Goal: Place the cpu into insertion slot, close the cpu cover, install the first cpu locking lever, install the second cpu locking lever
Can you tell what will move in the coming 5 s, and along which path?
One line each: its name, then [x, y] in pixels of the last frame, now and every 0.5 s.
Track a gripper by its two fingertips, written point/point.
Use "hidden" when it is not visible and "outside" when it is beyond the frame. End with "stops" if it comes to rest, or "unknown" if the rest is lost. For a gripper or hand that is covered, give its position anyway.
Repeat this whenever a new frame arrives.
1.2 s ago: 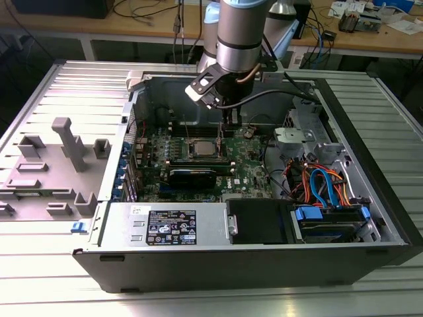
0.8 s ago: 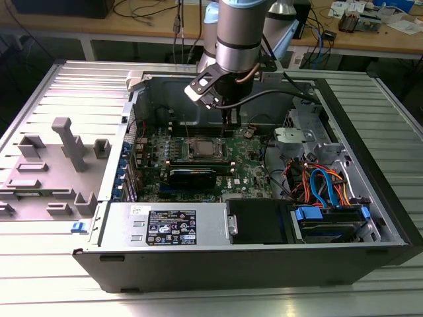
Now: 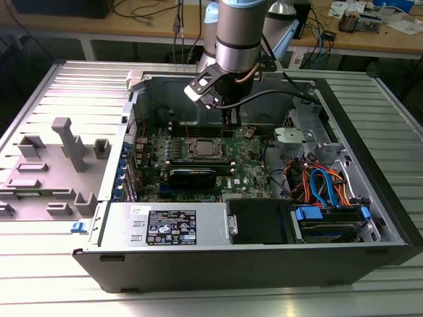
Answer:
gripper: [227, 136]/[227, 136] [222, 136]/[222, 136] [214, 137]/[214, 136] [208, 138]/[208, 137] [201, 141]/[201, 140] [199, 143]/[199, 143] [199, 143]/[199, 143] [198, 143]/[198, 143] [197, 144]/[197, 144] [196, 146]/[196, 146] [195, 148]/[195, 148]

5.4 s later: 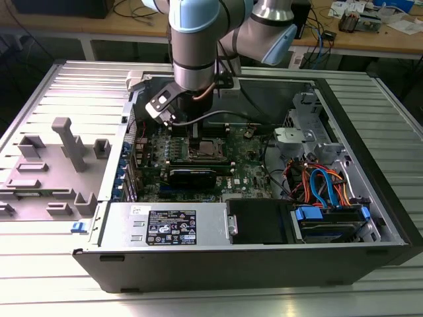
gripper: [195, 147]/[195, 147] [195, 147]/[195, 146] [199, 147]/[199, 146] [202, 147]/[202, 146] [204, 147]/[204, 147] [204, 147]/[204, 146] [205, 146]/[205, 146] [205, 146]/[205, 146] [205, 146]/[205, 146] [205, 144]/[205, 144] [205, 141]/[205, 141]

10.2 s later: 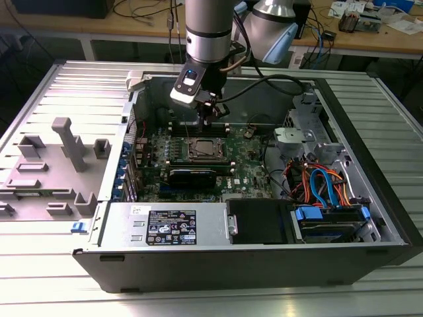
gripper: [205, 129]/[205, 129] [205, 129]/[205, 129] [205, 129]/[205, 129] [205, 129]/[205, 129] [205, 129]/[204, 129] [200, 129]/[199, 129] [199, 129]/[199, 129] [199, 129]/[199, 129] [196, 129]/[196, 129] stops

